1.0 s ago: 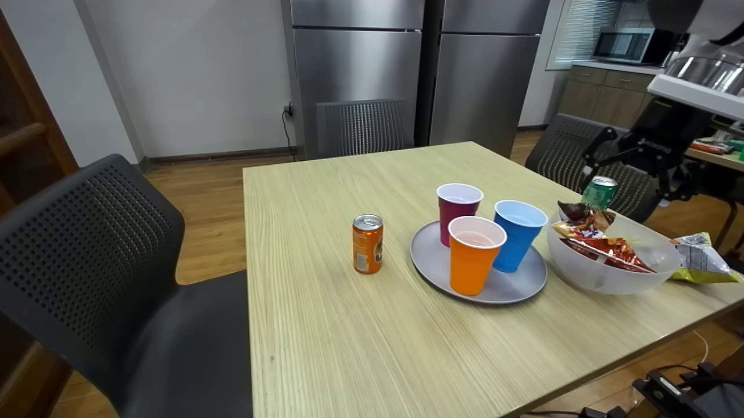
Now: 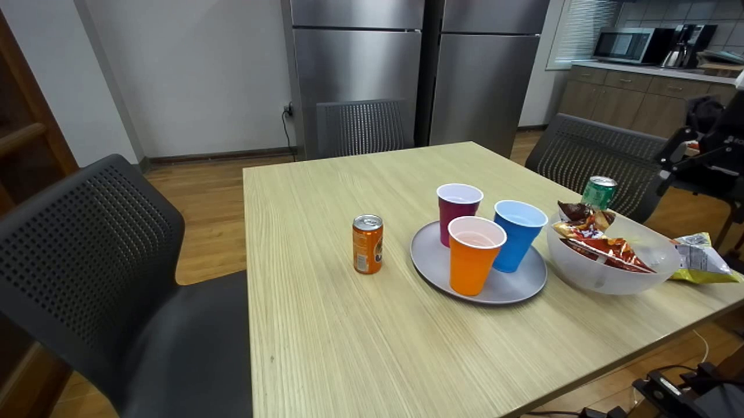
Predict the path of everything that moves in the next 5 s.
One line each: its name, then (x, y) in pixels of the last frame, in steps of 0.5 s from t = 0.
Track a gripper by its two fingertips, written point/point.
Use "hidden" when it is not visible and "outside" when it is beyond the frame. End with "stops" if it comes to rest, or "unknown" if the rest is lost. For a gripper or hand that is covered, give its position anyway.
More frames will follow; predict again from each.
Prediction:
gripper: (733, 221)/(663, 198) (703, 219)/(638, 197) (680, 220)/(621, 198) (698, 220)/(641, 198) (719, 239)/(660, 216) (726, 256)/(666, 232) (714, 258)/(658, 234) (708, 261)/(654, 236) (687, 258)/(662, 247) (674, 253)/(674, 252) (679, 247)/(679, 247)

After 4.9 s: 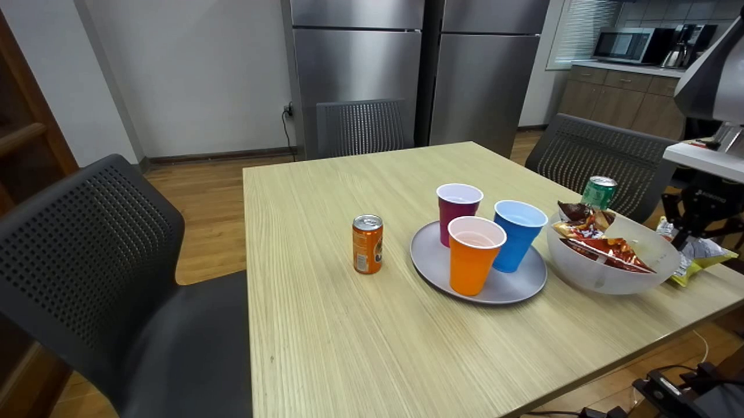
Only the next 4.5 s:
yellow chip bag: (692, 252) (695, 237) (697, 224) (698, 210) (688, 202) (660, 206) (639, 224) (637, 241) stops
gripper: (677, 250)/(676, 250) (689, 235)/(689, 234) (700, 221)/(700, 220) (704, 205)/(704, 205) (691, 198)/(691, 198) (661, 201)/(661, 200) (643, 221)/(643, 221) (638, 240)/(637, 240) (641, 245)/(632, 241) (661, 244)/(617, 224)

